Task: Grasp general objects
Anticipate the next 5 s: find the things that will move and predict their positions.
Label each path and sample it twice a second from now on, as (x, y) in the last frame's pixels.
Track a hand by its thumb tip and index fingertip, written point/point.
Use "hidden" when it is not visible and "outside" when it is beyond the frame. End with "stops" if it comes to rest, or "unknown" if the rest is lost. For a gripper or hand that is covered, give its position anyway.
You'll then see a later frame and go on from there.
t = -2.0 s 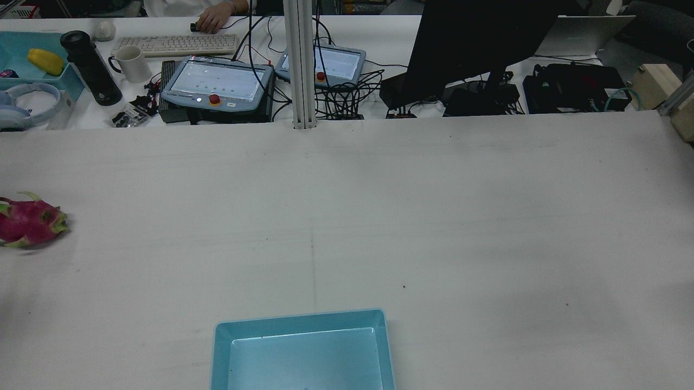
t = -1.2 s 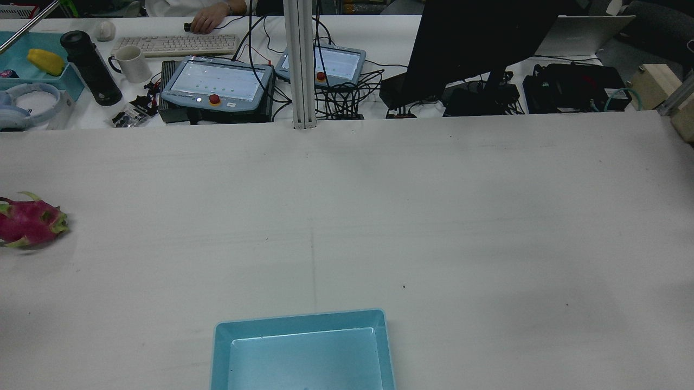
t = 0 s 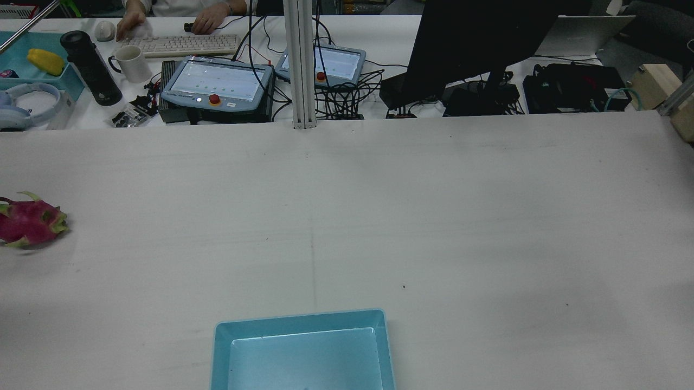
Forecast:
five-fingered robot hand: outside outside outside (19, 239)/(52, 159) (26, 244)/(59, 166) (39, 252)/(65, 171) (44, 256)/(67, 177) (44, 257)/(61, 180) (43, 262)/(58, 191) (45, 255)/(55, 203) (46, 236)/(46, 199)
human hand on the left: (131, 30)/(120, 39) (164, 17)/(156, 30) (179, 16)/(174, 28) stops
human hand on the right: (194, 23)/(195, 31) (185, 21)/(184, 31) stops

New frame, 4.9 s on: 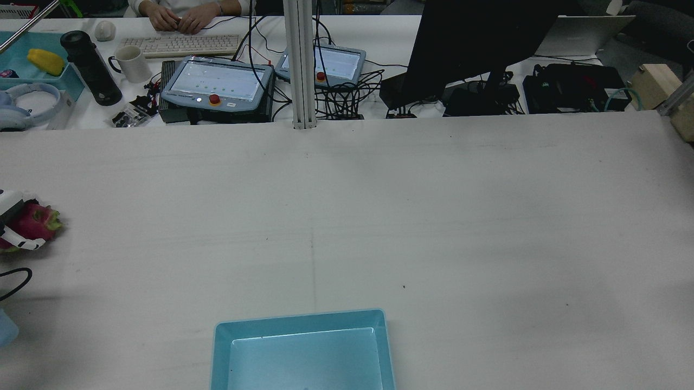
pink dragon fruit: (26, 225) (32, 200) (27, 172) (33, 120) (71, 144) (109, 168) (161, 217) (227, 301) (268, 326) (286, 338) (298, 355)
five-fingered robot hand: (43, 242)/(44, 205) (54, 212)/(50, 175) (49, 185)/(47, 147) (49, 134)/(68, 102) (80, 162)/(110, 128) (112, 189)/(153, 155) (159, 243)/(205, 208) (221, 334)/(269, 292) (262, 361)/(311, 312) (279, 375)/(328, 323) (275, 381)/(341, 341)

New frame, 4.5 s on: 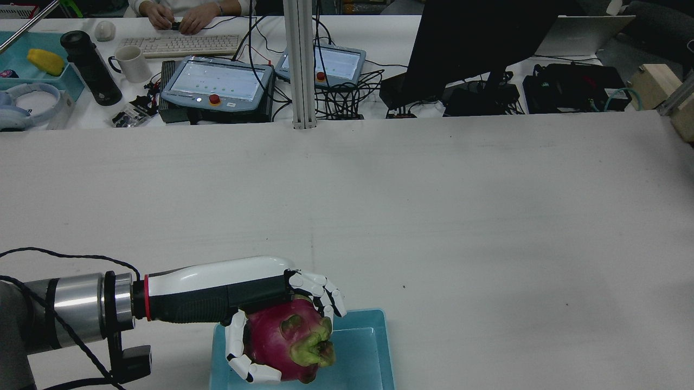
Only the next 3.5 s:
pink dragon fruit: (287, 339) (299, 357) (311, 374) (313, 383) (312, 387) stops
five-fingered robot hand: (280, 376)/(330, 324) (275, 382)/(343, 342) (270, 388)/(356, 361) (272, 389)/(362, 375) (278, 389)/(365, 388) (277, 389)/(366, 389) (269, 389)/(355, 386) (260, 389)/(341, 382)

